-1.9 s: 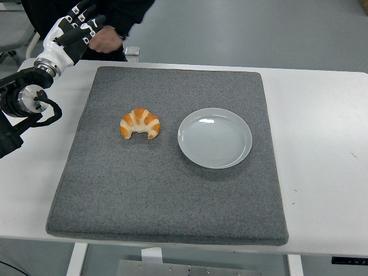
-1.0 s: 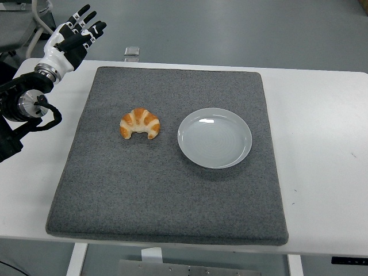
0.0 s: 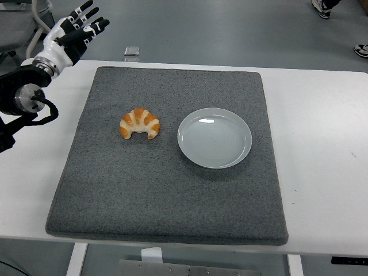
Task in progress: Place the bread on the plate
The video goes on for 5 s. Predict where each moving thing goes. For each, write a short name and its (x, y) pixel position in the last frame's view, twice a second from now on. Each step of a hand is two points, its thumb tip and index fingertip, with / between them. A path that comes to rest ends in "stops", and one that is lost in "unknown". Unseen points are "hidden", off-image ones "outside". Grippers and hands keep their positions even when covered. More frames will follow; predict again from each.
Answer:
croissant bread: (140, 122) (140, 122) (140, 122) (140, 122) (140, 122) (140, 122) (140, 122) (140, 118) (134, 109) (97, 77) hidden
left black and white robot hand: (109, 22)/(92, 2) (129, 23)/(116, 3) (141, 90)/(155, 42) (140, 116)/(154, 72) (143, 133)/(155, 91) (146, 136)/(158, 94) (145, 136)/(155, 104) (145, 129)/(153, 110) (138, 119)/(147, 100) (104, 88)/(111, 69) outside

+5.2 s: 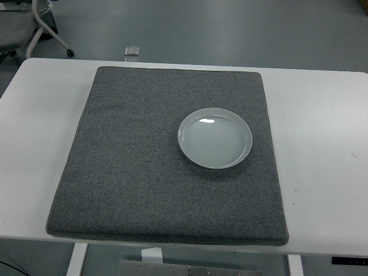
croissant bread: hidden (162, 2) (194, 57) (207, 104) (206, 125) (205, 132) (206, 131) (208, 129) stops
left black and white robot hand: outside (163, 12)/(177, 0) (196, 69)/(213, 51) (208, 116)/(225, 98) (208, 136)/(223, 120) (207, 142)/(220, 126) (208, 141)/(221, 125) (210, 139)/(223, 122) (211, 137)/(226, 114) (212, 137)/(228, 102) (209, 107)/(214, 63)

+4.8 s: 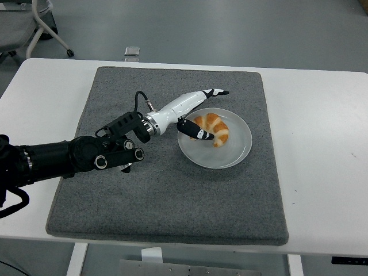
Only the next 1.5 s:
left black and white robot hand: (214, 137)/(229, 93) (202, 68)/(194, 24) (166, 36)/(155, 9) (145, 17)/(132, 0)

